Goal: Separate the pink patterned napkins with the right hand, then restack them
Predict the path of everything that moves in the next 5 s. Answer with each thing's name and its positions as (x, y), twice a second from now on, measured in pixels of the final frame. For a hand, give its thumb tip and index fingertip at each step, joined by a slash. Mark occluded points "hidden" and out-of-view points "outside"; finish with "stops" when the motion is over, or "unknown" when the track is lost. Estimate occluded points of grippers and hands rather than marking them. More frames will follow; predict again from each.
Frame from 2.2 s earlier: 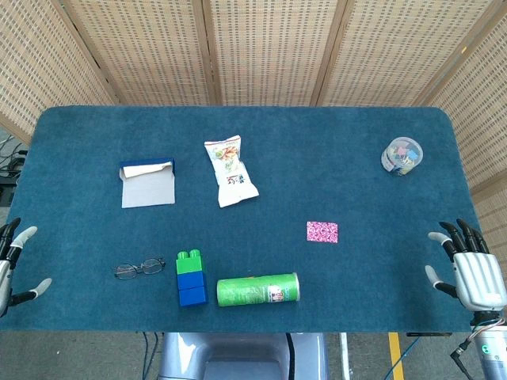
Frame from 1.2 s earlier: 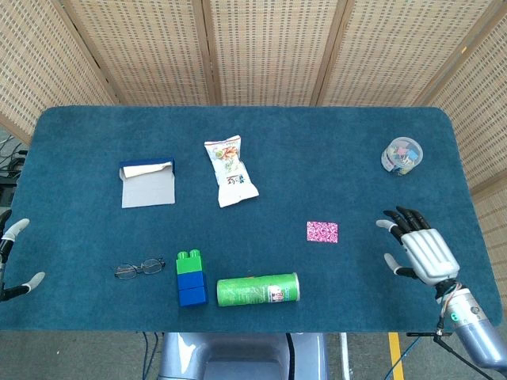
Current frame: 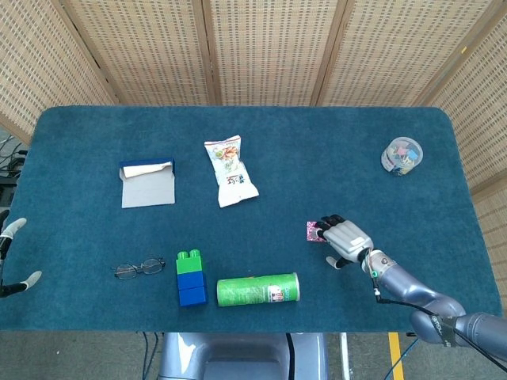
pink patterned napkin: (322, 232) (325, 231) (340, 229) (354, 228) (357, 227) (357, 227) (357, 227) (357, 227) (359, 224) (360, 223) hidden
pink patterned napkin: (322, 232) (323, 232) (328, 231) (330, 230) (330, 230) (330, 230) (330, 230) (330, 230) (332, 223) (333, 215) (333, 211)
right robot hand: (327, 258)/(315, 233) (334, 258)/(324, 235) (350, 256)/(339, 233) (371, 254)/(360, 231) (363, 252)/(351, 228) (348, 251)/(336, 228) (341, 252)/(330, 230) (339, 258)/(327, 235) (342, 250)/(329, 228) (343, 240)/(330, 219) (345, 236)/(333, 214)

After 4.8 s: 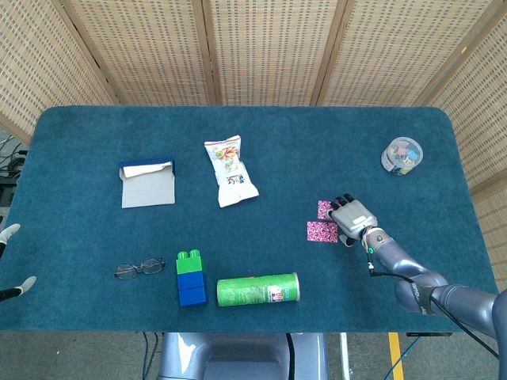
pink patterned napkin: hidden (360, 221) (360, 221) (360, 222) (363, 228) stops
left robot hand: (35, 277)/(19, 226) (38, 277)/(23, 225) (39, 279)/(24, 227) (38, 279)/(23, 227) (39, 279)/(24, 226) (40, 278)/(26, 226) (36, 279)/(21, 226) (29, 280)/(13, 228) (26, 281)/(9, 229) stops
right robot hand: (341, 236)/(328, 215) (353, 236)/(340, 213) (368, 239)/(357, 216) (374, 243)/(363, 219) (378, 249)/(365, 227) (371, 248)/(358, 220) (347, 252)/(337, 222) (332, 247)/(324, 220) stops

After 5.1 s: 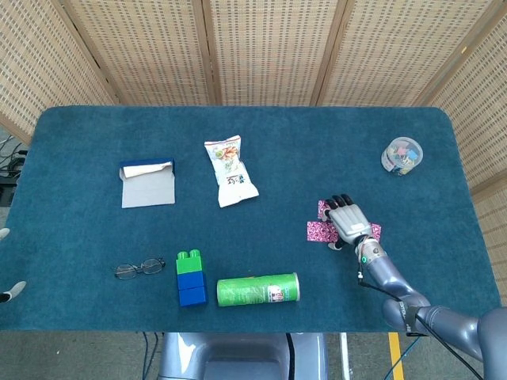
pink patterned napkin: (322, 232) (322, 232) (322, 232) (322, 233) (323, 233) (327, 230) (344, 224) (361, 227) (370, 228) stops
right robot hand: (329, 245)/(322, 219) (330, 245)/(325, 219) (330, 244)/(324, 220) (330, 244)/(325, 221) (331, 244)/(326, 221) (334, 241)/(330, 218) (350, 236)/(347, 211) (367, 239)/(365, 215) (376, 241)/(375, 218) (378, 241)/(376, 217) (369, 236)/(366, 210)

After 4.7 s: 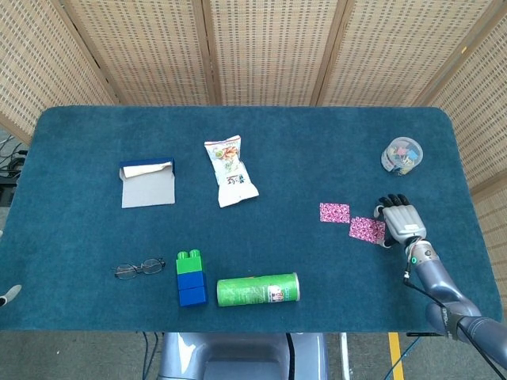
right robot hand: (378, 241)/(375, 216) (363, 233)/(359, 207) (345, 227)/(340, 201) (336, 223)/(332, 198) (339, 225)/(335, 201) (342, 225)/(338, 202) stops

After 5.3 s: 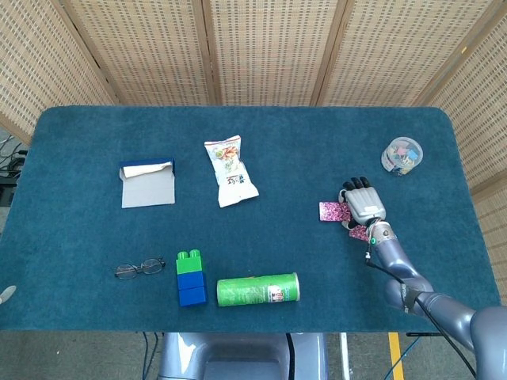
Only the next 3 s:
pink patterned napkin: (335, 211) (347, 215) (365, 223) stops
right robot hand: (343, 222)/(341, 202) (354, 226)/(353, 204) (373, 235)/(373, 215) (378, 236)/(378, 216) (380, 235)/(377, 213) (383, 233)/(381, 209) (395, 230)/(396, 202)

